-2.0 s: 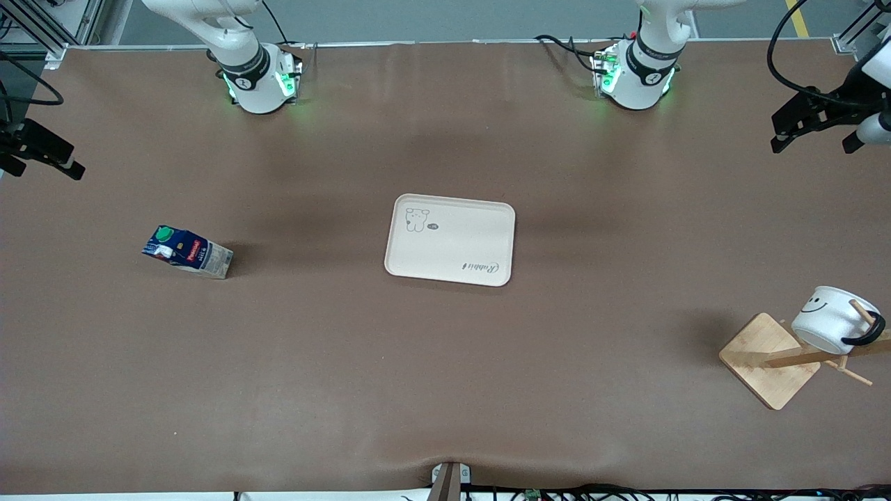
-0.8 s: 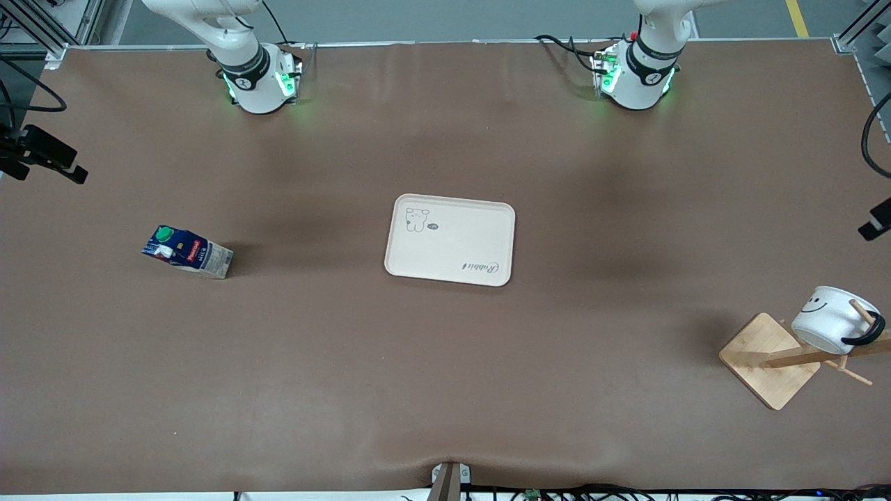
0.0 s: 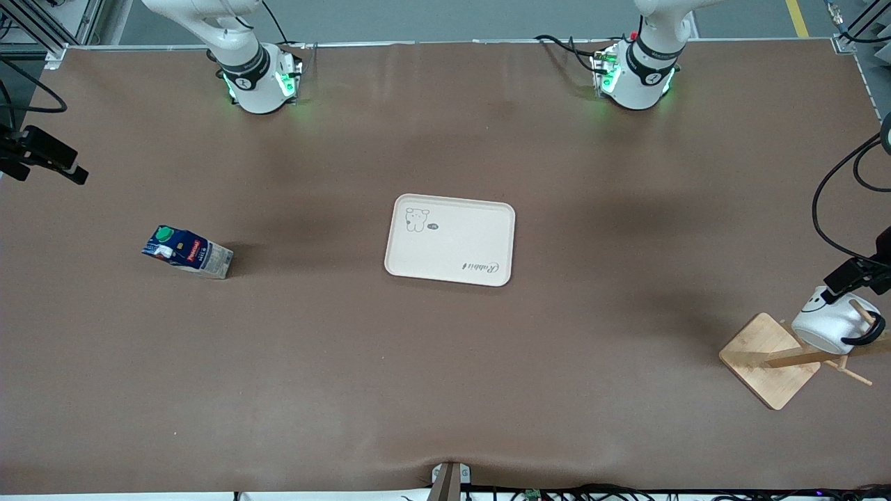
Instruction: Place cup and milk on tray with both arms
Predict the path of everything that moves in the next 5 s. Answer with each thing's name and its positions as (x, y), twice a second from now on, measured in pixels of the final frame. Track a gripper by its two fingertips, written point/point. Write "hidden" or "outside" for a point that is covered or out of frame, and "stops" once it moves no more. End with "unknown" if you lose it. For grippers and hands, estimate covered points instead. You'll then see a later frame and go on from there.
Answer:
white cup with black handle: (837, 320) (837, 320) (837, 320) (838, 320) (830, 311) (804, 293) (719, 276) (598, 251) (519, 228) (500, 225) (495, 228)
robot's left gripper: (828, 301)/(874, 292) (821, 312)/(863, 303) (821, 315)/(848, 310) (813, 318)/(818, 317) (805, 310)/(808, 309) (783, 284)/(787, 284) (704, 265)/(708, 265) (578, 243)/(581, 243) (499, 222)/(502, 222) (470, 213)/(473, 212) (473, 220)/(476, 220)
robot's right gripper: (30, 176)/(84, 180) (40, 186)/(93, 189) (49, 206)/(101, 209) (75, 233)/(124, 237) (83, 237)/(131, 242) (99, 247)/(143, 254) (108, 249)/(150, 256) (130, 239)/(169, 246) (144, 234)/(181, 242) (162, 238)/(191, 245) (163, 232)/(184, 237)

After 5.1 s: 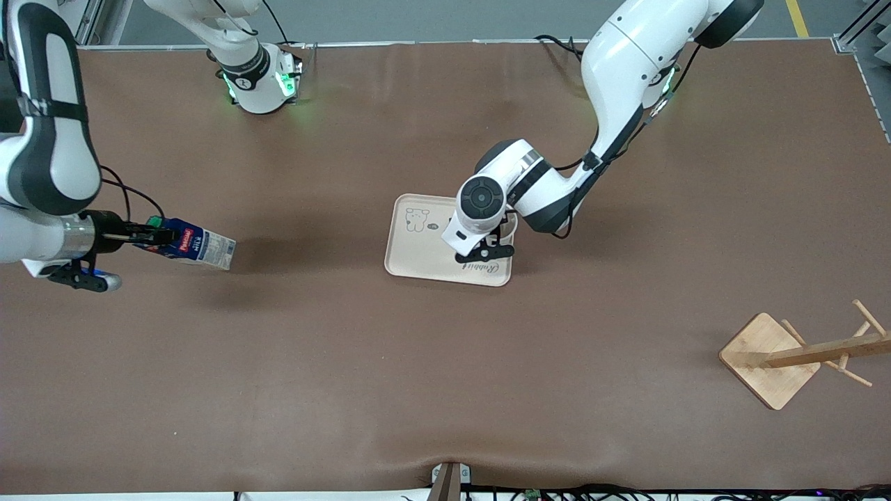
blue milk carton: (191, 244) (204, 253) (282, 245) (360, 237) (381, 239) (399, 240) stops
robot's left gripper: (474, 223)/(478, 222) (461, 236)/(488, 232) (525, 269)/(566, 256) (672, 278)/(721, 259) (704, 244)/(761, 228) (751, 189)/(813, 179) (765, 161)/(826, 156) (762, 148)/(822, 142) (740, 151)/(798, 145) (732, 149)/(791, 143) (723, 147)/(781, 142)
robot's right gripper: (156, 230)/(178, 234) (165, 240)/(190, 241) (265, 220)/(290, 223) (343, 219)/(368, 223) (373, 219)/(397, 224) (383, 224)/(406, 229) (385, 219)/(410, 226) (372, 211)/(411, 222) (318, 212)/(359, 229) (279, 221)/(317, 242) (220, 226)/(263, 243)

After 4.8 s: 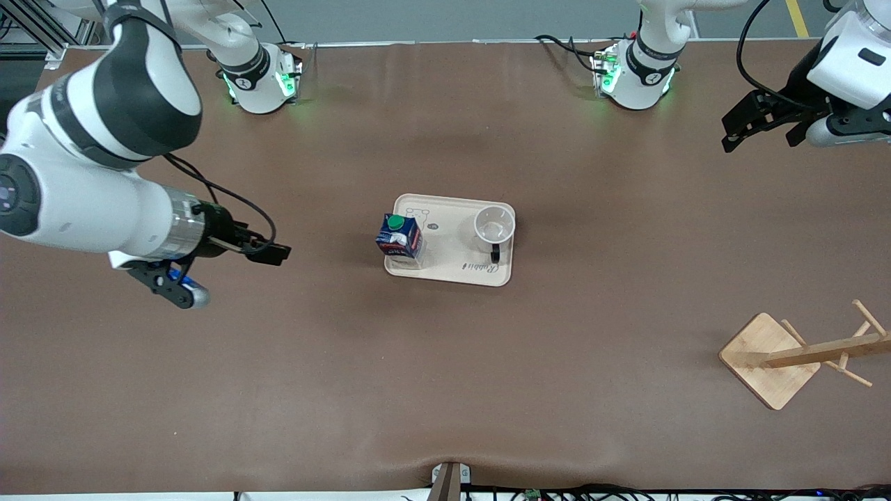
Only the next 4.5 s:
robot's left gripper: (727, 147)/(785, 142) (721, 146)/(780, 141) (723, 142)/(782, 138) (723, 141)/(782, 136) (722, 141)/(781, 137) (722, 142)/(781, 137) (723, 141)/(782, 136) (734, 140)/(796, 137) (737, 138)/(799, 134) (742, 138)/(804, 133)
robot's right gripper: (247, 230)/(287, 251) (180, 223)/(227, 227) (118, 228)/(168, 217) (79, 225)/(133, 213) (84, 220)/(135, 212) (31, 218)/(90, 212) (22, 208)/(80, 204) (15, 204)/(75, 200) stops

